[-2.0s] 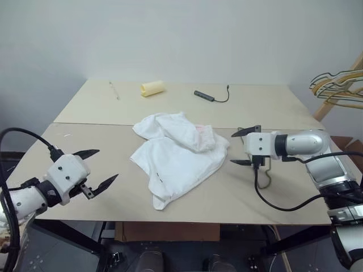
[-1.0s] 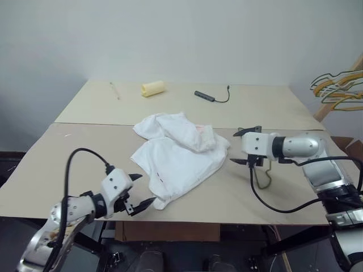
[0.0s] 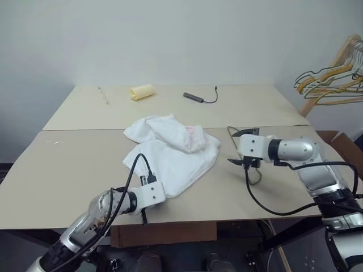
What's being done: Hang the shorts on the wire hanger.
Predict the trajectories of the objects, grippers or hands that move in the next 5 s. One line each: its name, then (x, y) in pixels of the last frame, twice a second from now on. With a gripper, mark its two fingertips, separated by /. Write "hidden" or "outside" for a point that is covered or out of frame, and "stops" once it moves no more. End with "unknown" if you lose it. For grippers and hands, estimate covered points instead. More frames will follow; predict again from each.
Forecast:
white shorts: (170, 157) (159, 156) (156, 161) (154, 166) (151, 169) (151, 157) (152, 145) (145, 165) (145, 169) (138, 173) (134, 175)
green wire hanger: (249, 153) (246, 152) (246, 152) (246, 152) (245, 152) (242, 151) (239, 150) (238, 152) (241, 153) (237, 151) (231, 150)
left gripper: (161, 198)/(162, 200) (129, 181)/(130, 184) (119, 187)/(121, 189) (110, 192)/(111, 195) (102, 193)/(103, 197) (97, 182)/(98, 185) (92, 172)/(93, 174) (93, 212)/(94, 216) (95, 209)/(94, 229) (132, 159)/(139, 189) (140, 160)/(146, 192)
right gripper: (231, 135)/(227, 159) (213, 154)/(215, 175) (211, 163)/(213, 177) (209, 172)/(210, 179) (205, 177)/(207, 181) (200, 164)/(202, 167) (196, 150)/(197, 153) (199, 179)/(200, 182) (207, 181)/(215, 198) (215, 147)/(230, 154) (219, 158)/(229, 165)

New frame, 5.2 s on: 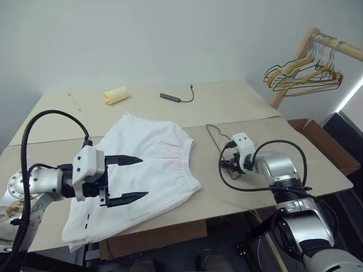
green wire hanger: (229, 149) (225, 134) (213, 104) (187, 95) (176, 91) (166, 83) (153, 80) (150, 80) (153, 80) (168, 80) (190, 93)
left gripper: (143, 161)/(149, 193) (141, 139)/(153, 161) (145, 111)/(163, 115) (159, 91)/(165, 93) (158, 83)/(160, 85) (147, 76)/(148, 78) (128, 74)/(130, 76) (120, 75)/(122, 78) (124, 76)/(126, 79) (139, 109)/(144, 117) (152, 143)/(159, 158)
right gripper: (221, 163)/(229, 169) (224, 150)/(227, 153) (219, 128)/(221, 130) (197, 125)/(199, 128) (189, 123)/(190, 126) (192, 116)/(183, 131) (201, 131)/(196, 148) (194, 147)/(195, 160) (186, 149)/(186, 156) (192, 145)/(192, 148) (206, 150)/(206, 153)

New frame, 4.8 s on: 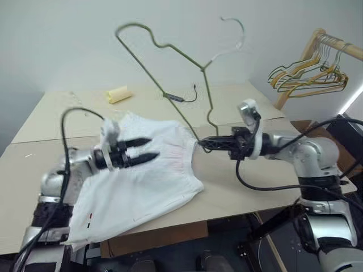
white shorts: (136, 176) (136, 176) (136, 176) (136, 176) (138, 174) (141, 173) (146, 169) (153, 165) (151, 163) (144, 173) (142, 176)
green wire hanger: (181, 78) (203, 116) (225, 153) (233, 167) (227, 164) (222, 161) (217, 150) (214, 136) (198, 119) (167, 136) (157, 141)
left gripper: (152, 139)/(159, 154) (152, 148)/(159, 166) (152, 156)/(158, 178) (152, 161)/(158, 183) (152, 162)/(158, 185) (152, 163)/(158, 185) (151, 163)/(158, 186) (153, 160)/(160, 183) (152, 142)/(156, 166) (134, 104)/(137, 130) (135, 124)/(133, 147)
right gripper: (198, 141)/(198, 143) (217, 164)/(217, 167) (237, 188)/(237, 190) (243, 196)/(243, 198) (239, 192)/(239, 195) (236, 188)/(236, 190) (229, 177)/(229, 179) (224, 164)/(224, 166) (214, 153)/(214, 155) (200, 156)/(201, 158) (195, 159)/(195, 160)

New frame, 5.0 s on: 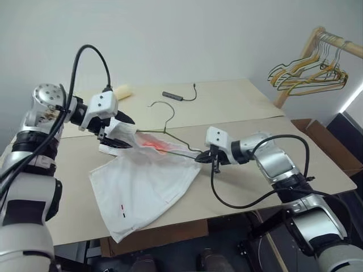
white shorts: (142, 176) (141, 177) (141, 176) (140, 176) (141, 177) (148, 177) (155, 177) (157, 176) (159, 175) (162, 175) (163, 176)
green wire hanger: (157, 141) (157, 141) (155, 137) (152, 131) (150, 130) (149, 131) (147, 133) (150, 134) (153, 135) (155, 135) (157, 137)
left gripper: (135, 124)/(133, 147) (137, 139)/(137, 141) (137, 137)/(136, 139) (133, 133)/(133, 135) (132, 132)/(131, 134) (130, 135)/(129, 137) (128, 138)/(127, 139) (130, 138)/(129, 140) (132, 139)/(131, 140) (134, 138)/(133, 140) (136, 139)/(134, 141)
right gripper: (195, 159)/(195, 160) (194, 160)/(195, 162) (207, 142)/(201, 152) (211, 140)/(205, 152) (196, 164)/(197, 166) (201, 156)/(202, 158) (208, 150)/(208, 151) (201, 143)/(201, 145) (194, 136)/(193, 138) (189, 129)/(187, 138) (191, 134)/(187, 148)

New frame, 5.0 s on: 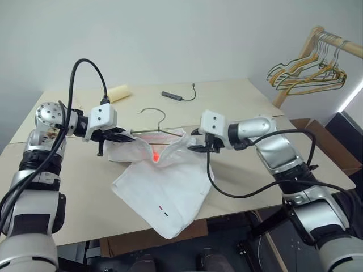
white shorts: (163, 176) (164, 178) (179, 169) (194, 161) (254, 153) (303, 154) (311, 156) (316, 160) (319, 162) (319, 162) (323, 163)
green wire hanger: (157, 137) (158, 139) (183, 128) (208, 117) (298, 122) (346, 119) hidden hidden hidden hidden hidden
left gripper: (136, 139)/(134, 141) (137, 141)/(136, 142) (124, 99)/(133, 112) (111, 58)/(131, 81) (137, 76)/(153, 101) (138, 76)/(154, 103) (145, 84)/(158, 113) (151, 95)/(161, 126) (154, 99)/(162, 131) (155, 99)/(163, 132) (139, 109)/(150, 137)
right gripper: (191, 134)/(187, 148) (187, 141)/(183, 147) (207, 137)/(205, 141) (226, 133)/(227, 135) (295, 128)/(296, 131) (343, 122)/(344, 125) outside outside outside outside (317, 64)/(295, 73)

